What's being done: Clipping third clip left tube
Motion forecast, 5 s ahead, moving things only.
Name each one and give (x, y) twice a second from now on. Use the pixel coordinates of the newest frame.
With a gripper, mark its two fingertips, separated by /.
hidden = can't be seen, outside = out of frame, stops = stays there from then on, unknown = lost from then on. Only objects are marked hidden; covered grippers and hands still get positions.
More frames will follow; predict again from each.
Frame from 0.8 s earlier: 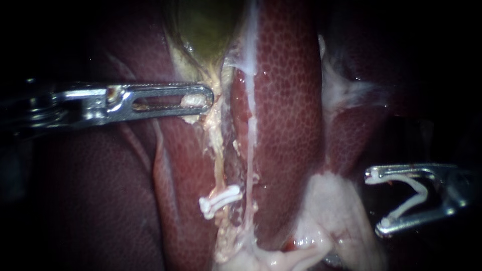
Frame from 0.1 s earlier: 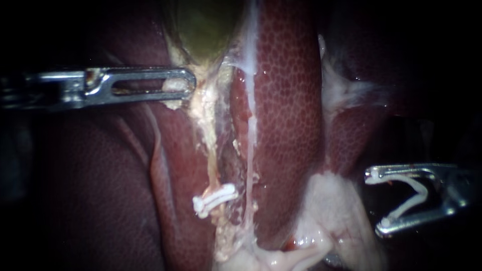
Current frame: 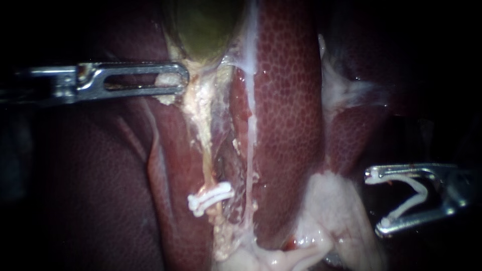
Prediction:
white surgical clip: (398, 199) (398, 199) (385, 191) (334, 179) (272, 166) (230, 161) (204, 161) (198, 163) (192, 164) (183, 170) (176, 173)
yellowish tissue tube: (207, 158) (187, 154) (187, 154) (187, 154) (187, 154) (185, 154) (183, 154) (180, 155) stops
left gripper: (189, 76)/(187, 81) (157, 64)/(154, 70) (157, 64)/(154, 70) (157, 64)/(155, 70) (157, 65)/(155, 71) (157, 65)/(155, 71) (157, 66)/(155, 72) stops
right gripper: (366, 173)/(377, 231) (366, 173)/(377, 231) (353, 167)/(363, 222) (305, 156)/(310, 207) (247, 144)/(246, 191) (207, 139)/(203, 183) (184, 138)/(177, 181) (180, 140)/(172, 182) (176, 142)/(166, 184) (162, 149)/(159, 191) (149, 156)/(153, 194)

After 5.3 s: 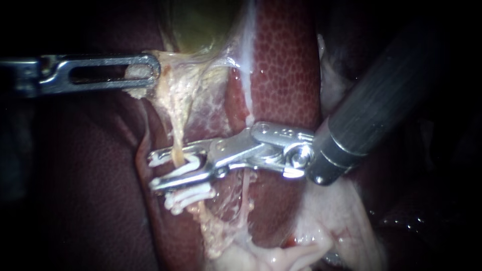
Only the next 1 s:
right gripper: (148, 157)/(151, 187) (147, 163)/(148, 172) (150, 161)/(151, 171)

